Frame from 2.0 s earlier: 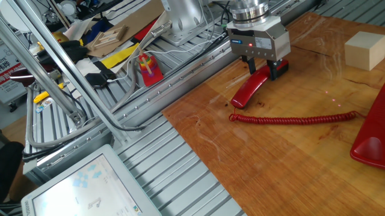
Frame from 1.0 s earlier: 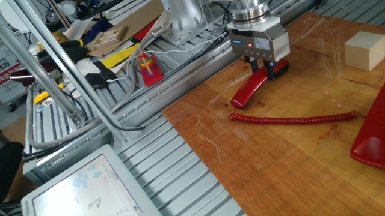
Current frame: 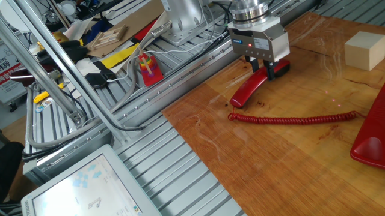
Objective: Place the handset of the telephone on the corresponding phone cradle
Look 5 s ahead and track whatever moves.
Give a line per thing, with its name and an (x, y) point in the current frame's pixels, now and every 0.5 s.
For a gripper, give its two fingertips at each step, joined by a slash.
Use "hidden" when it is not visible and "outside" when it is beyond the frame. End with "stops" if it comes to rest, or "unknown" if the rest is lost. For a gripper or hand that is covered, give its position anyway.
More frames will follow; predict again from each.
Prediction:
red telephone handset: (259, 82) (259, 82) (259, 82) (259, 82) (260, 82) (268, 81) (276, 81) (292, 84) (311, 90) (331, 96) (328, 94)
robot gripper: (256, 75)/(271, 80) (256, 74)/(271, 79) (256, 74)/(271, 79) (256, 73)/(271, 79) (257, 73)/(273, 79) (265, 72)/(283, 78) (272, 71)/(293, 77) (287, 74)/(309, 79) (305, 79)/(331, 84) (324, 85)/(353, 89) (321, 83)/(350, 87)

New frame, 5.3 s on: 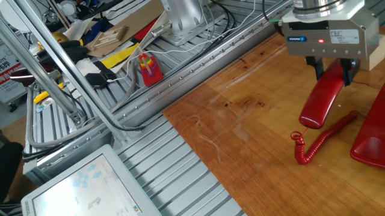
red telephone handset: (327, 93) (325, 92) (324, 91) (324, 91) (322, 92) (325, 94) (340, 93) (353, 92) (354, 88) stops
robot gripper: (320, 82)/(348, 86) (319, 81)/(347, 85) (317, 80)/(345, 84) (317, 80)/(345, 83) (317, 80)/(344, 85) (320, 82)/(348, 87) (334, 82)/(363, 86) (347, 80)/(377, 85) (348, 78)/(378, 83) stops

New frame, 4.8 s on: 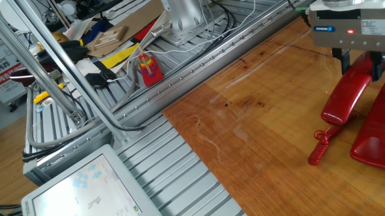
red telephone handset: (353, 87) (353, 87) (353, 86) (353, 86) (364, 94) (375, 101) (383, 108) (380, 109) (380, 112) stops
robot gripper: (345, 76)/(376, 81) (346, 76)/(377, 81) (347, 75)/(377, 81) (348, 75)/(378, 80) (361, 78)/(380, 83) (373, 81)/(383, 86) (383, 85)/(384, 90) (376, 89)/(384, 93) (376, 91)/(384, 96) stops

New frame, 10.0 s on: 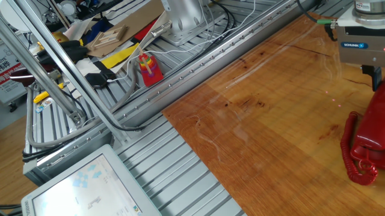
red telephone handset: (380, 112) (380, 112) (380, 112) (380, 112) (380, 113) (382, 115) (382, 116) (382, 117) (383, 118) stops

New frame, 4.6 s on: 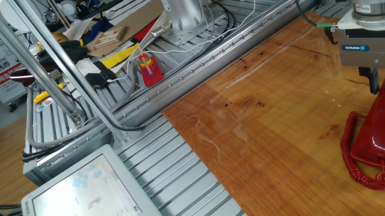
robot gripper: (374, 94)/(384, 100) (375, 94)/(384, 100) (373, 93)/(384, 99) (369, 92)/(384, 98) (366, 94)/(384, 100) (365, 94)/(384, 100) (364, 93)/(384, 99) (362, 93)/(384, 99) (361, 93)/(384, 99) (368, 95)/(384, 101) (373, 93)/(384, 99)

